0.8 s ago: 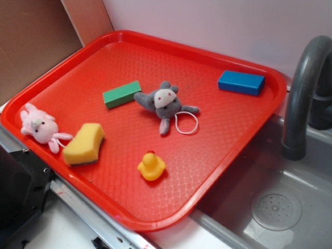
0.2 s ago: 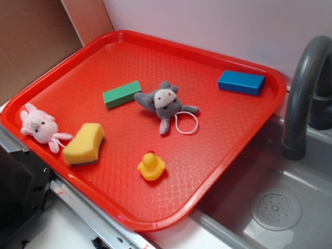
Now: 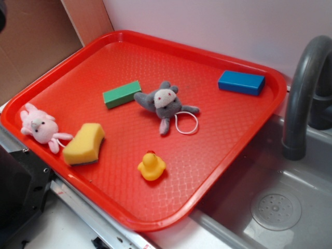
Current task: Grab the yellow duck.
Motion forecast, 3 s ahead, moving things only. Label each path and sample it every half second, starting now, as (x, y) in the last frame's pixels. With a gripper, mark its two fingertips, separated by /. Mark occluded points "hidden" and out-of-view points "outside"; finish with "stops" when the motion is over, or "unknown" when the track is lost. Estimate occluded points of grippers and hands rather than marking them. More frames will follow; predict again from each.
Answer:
yellow rubber duck: (151, 166) (151, 166) (151, 166) (151, 166) (151, 166) (149, 163) (116, 104)
robot's right gripper: outside/(10, 17) (86, 40)/(60, 76) (140, 104)/(103, 139) (149, 134)/(116, 167) (169, 152)/(140, 186) (168, 160)/(150, 184) (128, 93)/(122, 119)

